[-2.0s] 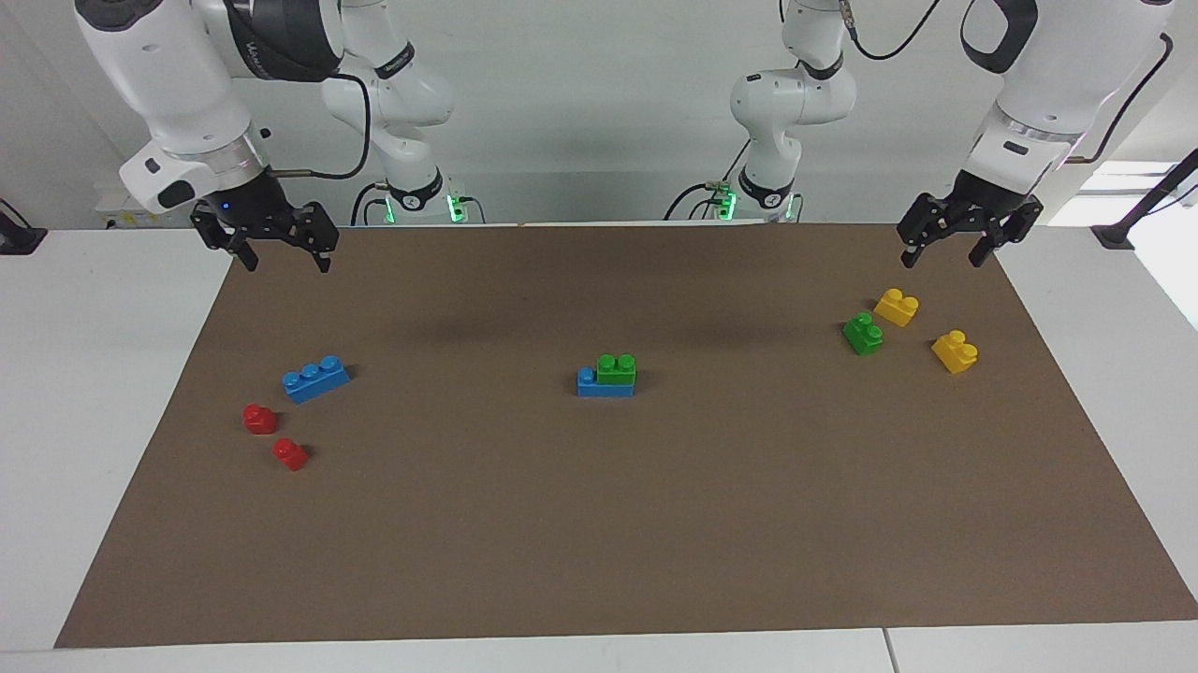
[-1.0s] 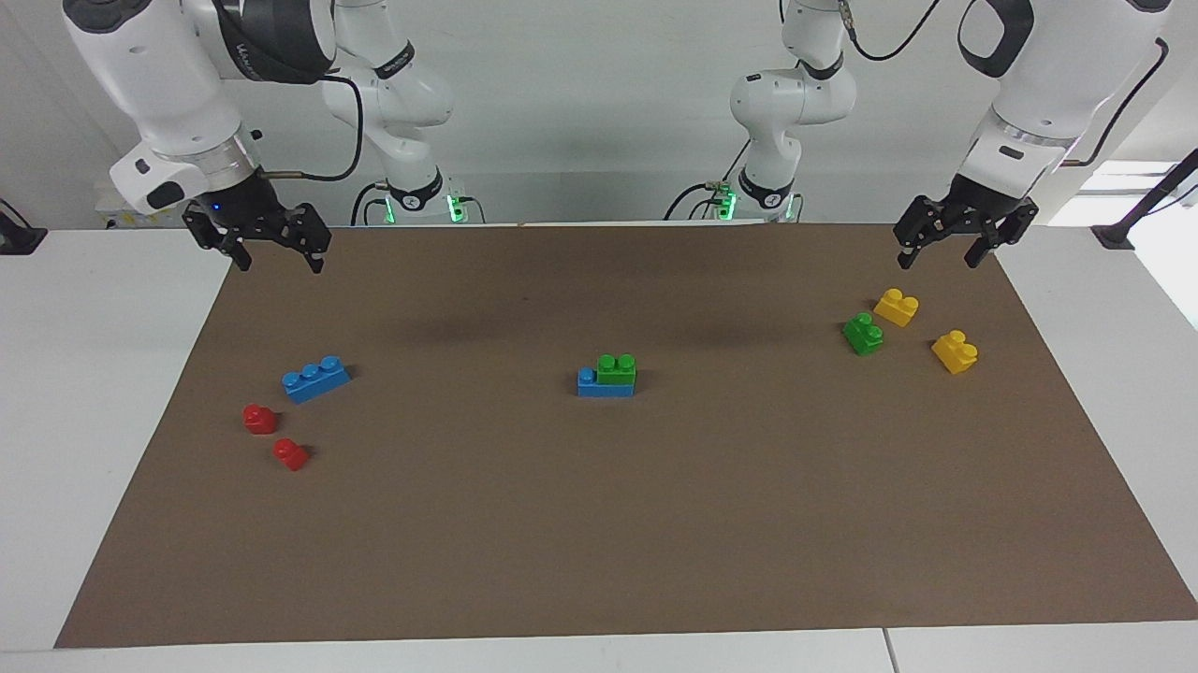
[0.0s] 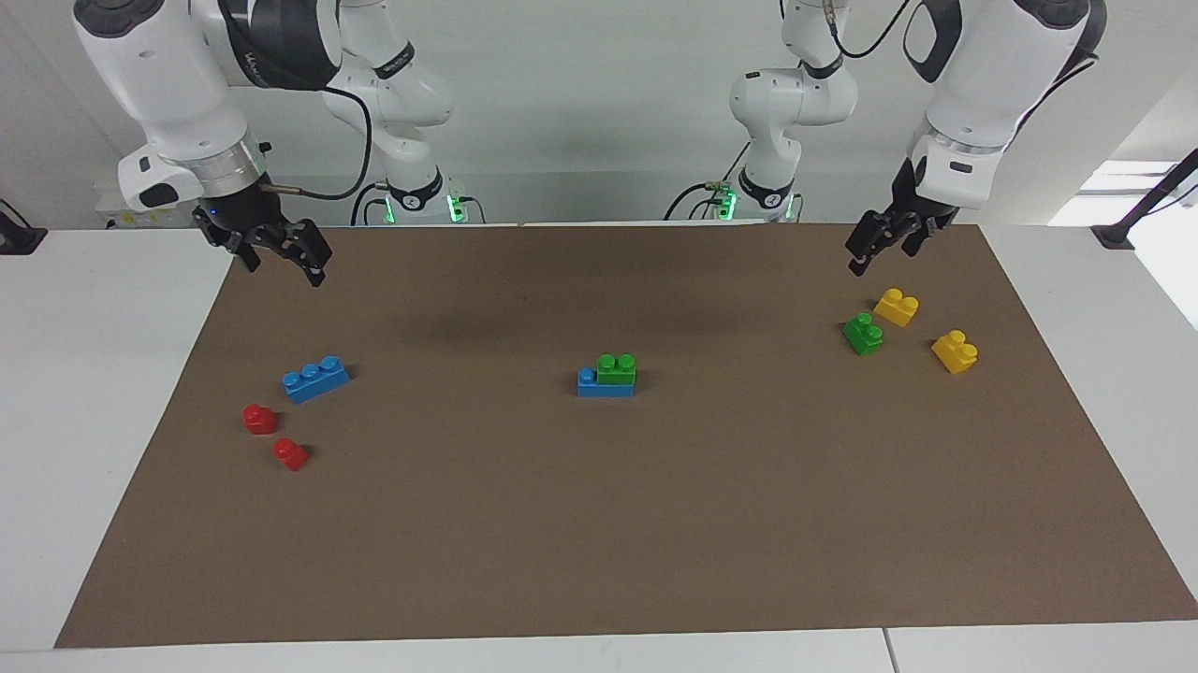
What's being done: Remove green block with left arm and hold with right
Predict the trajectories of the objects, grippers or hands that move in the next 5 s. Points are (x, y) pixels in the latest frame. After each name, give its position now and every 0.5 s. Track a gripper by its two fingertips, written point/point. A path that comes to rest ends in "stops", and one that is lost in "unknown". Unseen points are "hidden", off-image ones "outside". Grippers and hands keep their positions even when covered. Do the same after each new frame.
robot's left gripper: (841, 272)/(884, 249) (787, 278)/(817, 246) (768, 297)/(770, 259) (748, 298)/(742, 258) (705, 317)/(694, 277) (668, 344)/(656, 304) (652, 350)/(640, 310) (639, 361)/(626, 320) (632, 377)/(617, 336) (629, 384)/(615, 344) (630, 387)/(616, 347)
robot's right gripper: (275, 268)/(327, 288) (380, 270)/(401, 306) (481, 295)/(485, 341) (521, 319)/(523, 368) (547, 333)/(548, 380) (556, 337)/(556, 382) (574, 349)/(574, 392) (584, 366)/(581, 408) (590, 373)/(587, 413) (594, 389)/(593, 408) (595, 391)/(596, 406)

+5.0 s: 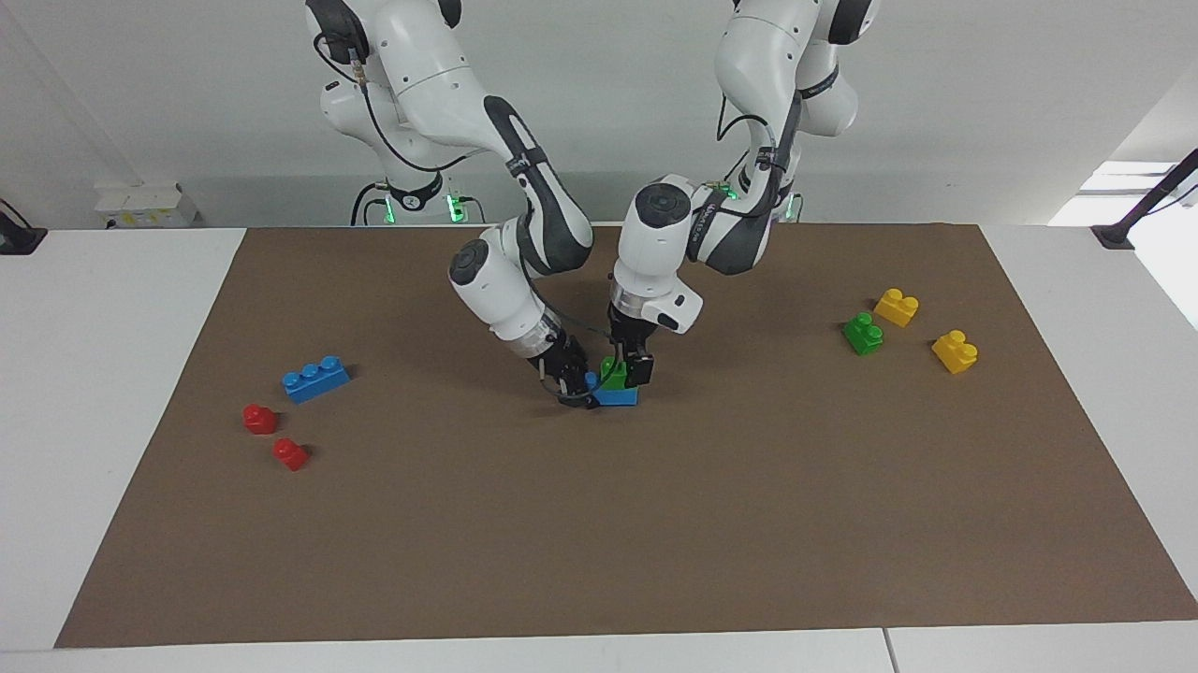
green block: (620, 374) (620, 372) (620, 372) (636, 360) (687, 353) (757, 368) (854, 379) (893, 393) (896, 408) (901, 413) (902, 417)
long blue block: (610, 391) (610, 391) (610, 391) (608, 391) (569, 396) (480, 395) (394, 406) (364, 429) stops
robot's left gripper: (630, 387)/(616, 347) (630, 388)/(623, 369) (630, 383)/(624, 368) (657, 362)/(650, 347) (703, 368)/(699, 352) (798, 389)/(797, 371) (884, 394)/(885, 378) (904, 408)/(906, 393) (906, 425)/(908, 411) (914, 428)/(916, 414) (914, 429)/(917, 414)
robot's right gripper: (595, 391)/(596, 406) (595, 391)/(596, 406) (595, 392)/(596, 406) (593, 394)/(593, 409) (550, 401)/(550, 417) (431, 401)/(431, 419) (363, 414)/(362, 432) (353, 434)/(353, 452) (350, 429)/(350, 447) (351, 424)/(351, 442) (350, 419)/(350, 443)

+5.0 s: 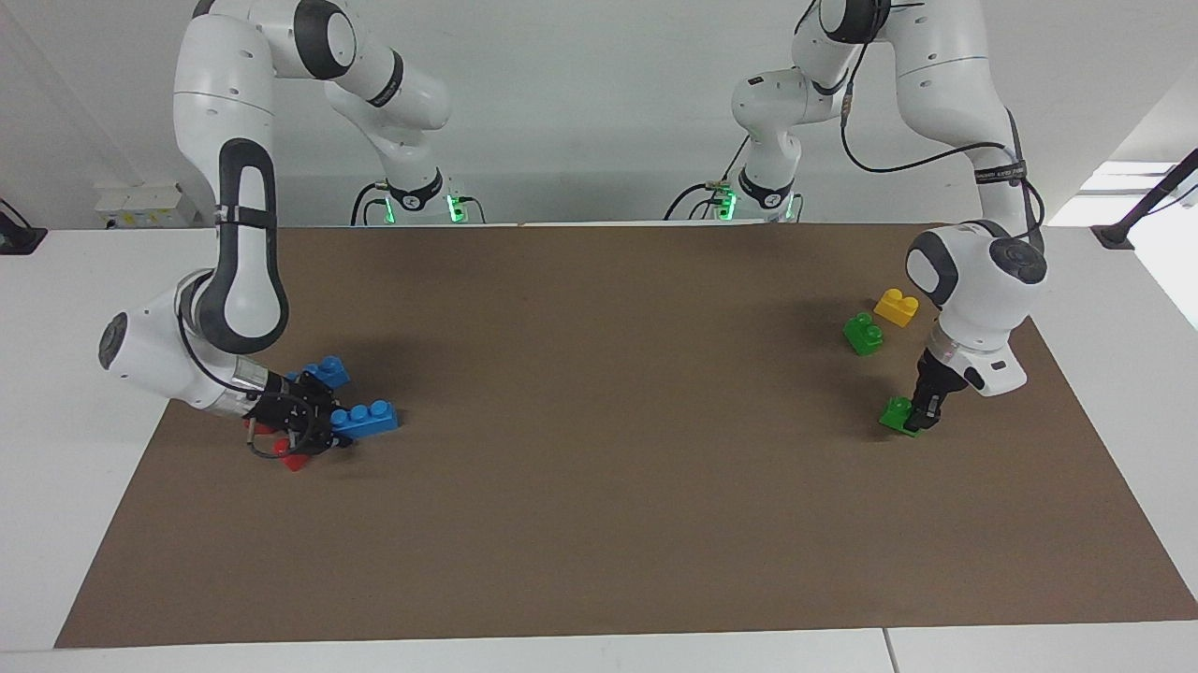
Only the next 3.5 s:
robot's left gripper: (915, 429)/(917, 415) (914, 437)/(919, 401) (930, 439)/(937, 402) (944, 402)/(972, 372) (931, 356)/(974, 334) (919, 304)/(974, 292) (908, 279)/(966, 270) (907, 258)/(966, 249)
robot's right gripper: (351, 420)/(350, 442) (343, 417)/(341, 450) (336, 420)/(334, 453) (307, 386)/(315, 431) (281, 316)/(316, 343) (269, 247)/(332, 251) (258, 247)/(327, 244) (243, 247)/(314, 245)

